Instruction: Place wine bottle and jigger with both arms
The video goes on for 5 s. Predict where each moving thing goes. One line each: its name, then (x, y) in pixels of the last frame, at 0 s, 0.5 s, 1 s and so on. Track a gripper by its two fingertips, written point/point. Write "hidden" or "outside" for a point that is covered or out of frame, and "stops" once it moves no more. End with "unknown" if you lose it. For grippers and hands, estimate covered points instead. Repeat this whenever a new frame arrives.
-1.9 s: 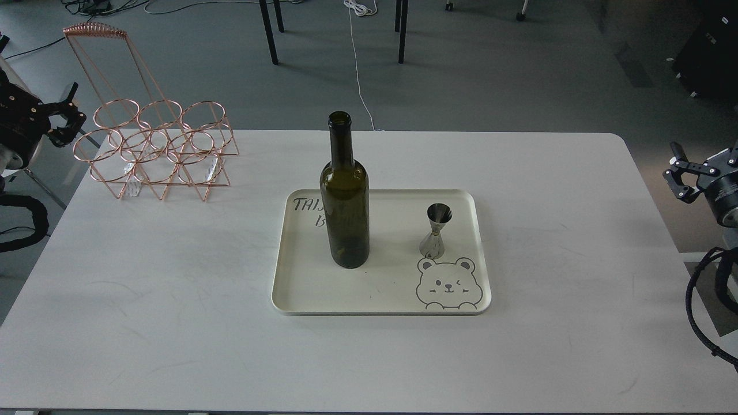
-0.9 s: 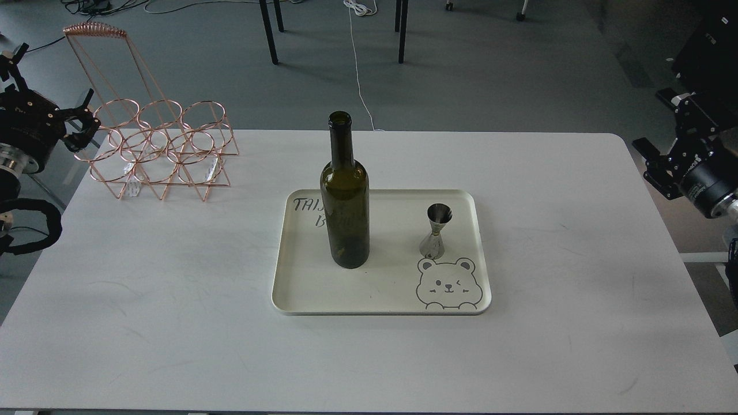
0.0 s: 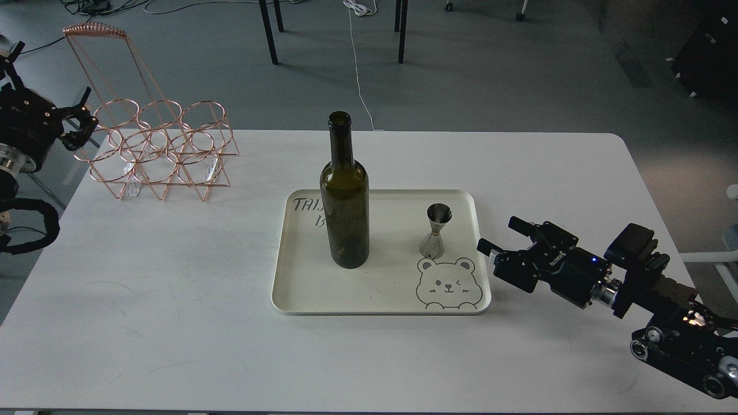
steel jigger: (436, 231) (436, 231) (436, 231) (435, 231) (441, 226) (513, 216) (570, 218) (590, 223) stops
robot's left gripper: (18, 47)/(81, 85) (17, 47)/(80, 85) (14, 47)/(77, 85) (16, 48)/(79, 86) (12, 47)/(75, 85) (13, 43)/(76, 81) (15, 42)/(78, 81) (15, 42)/(78, 80) (12, 39)/(76, 78) (1, 34)/(67, 74) outside/(50, 37)
robot's right gripper: (479, 245)/(507, 225) (437, 250)/(460, 230) (424, 238)/(440, 224) (418, 233)/(426, 226) (423, 215)/(425, 213) (499, 190)/(502, 188) (558, 201)/(561, 200) (572, 205)/(590, 200) (569, 212)/(595, 204) (602, 193)/(636, 186) (629, 36)/(651, 58)

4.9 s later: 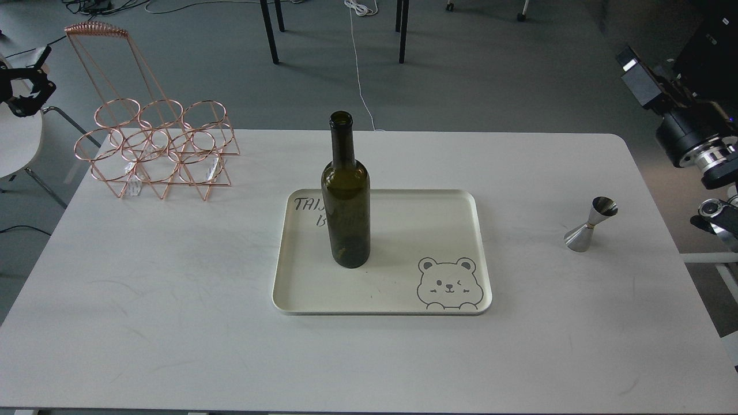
dark green wine bottle: (345, 198) (345, 198) (345, 198) (345, 198) (345, 199) (337, 178) (269, 118) (173, 75) (155, 81) (164, 80) (172, 85)
robot's left gripper: outside/(40, 44) outside/(138, 34) (287, 102)/(253, 83) (359, 162)/(329, 125) (375, 151)/(356, 131) (362, 141)/(356, 135) (277, 16)/(272, 11) outside outside outside (163, 2)/outside
robot's right gripper: (621, 57)/(648, 72) (678, 1)/(662, 48) outside/(699, 79) outside/(697, 79) outside/(698, 80) outside/(698, 80) stops

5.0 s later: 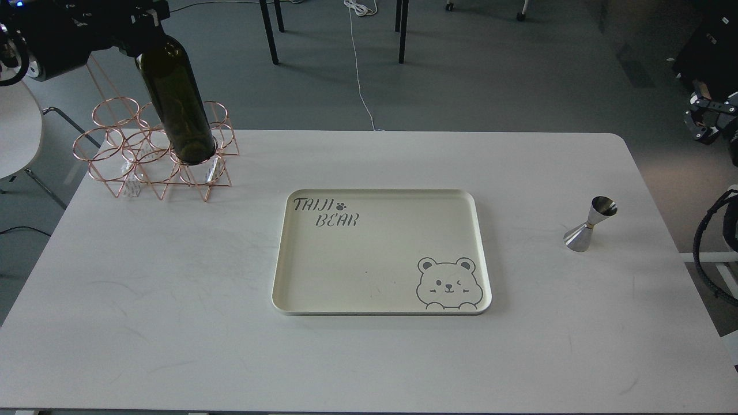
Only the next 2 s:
dark green wine bottle: (172, 85) (176, 97) (175, 106) (177, 115) (180, 123)
robot's left gripper: (163, 2)/outside (172, 23)/(161, 18) (167, 37)/(151, 31) (178, 42)/(139, 27) outside

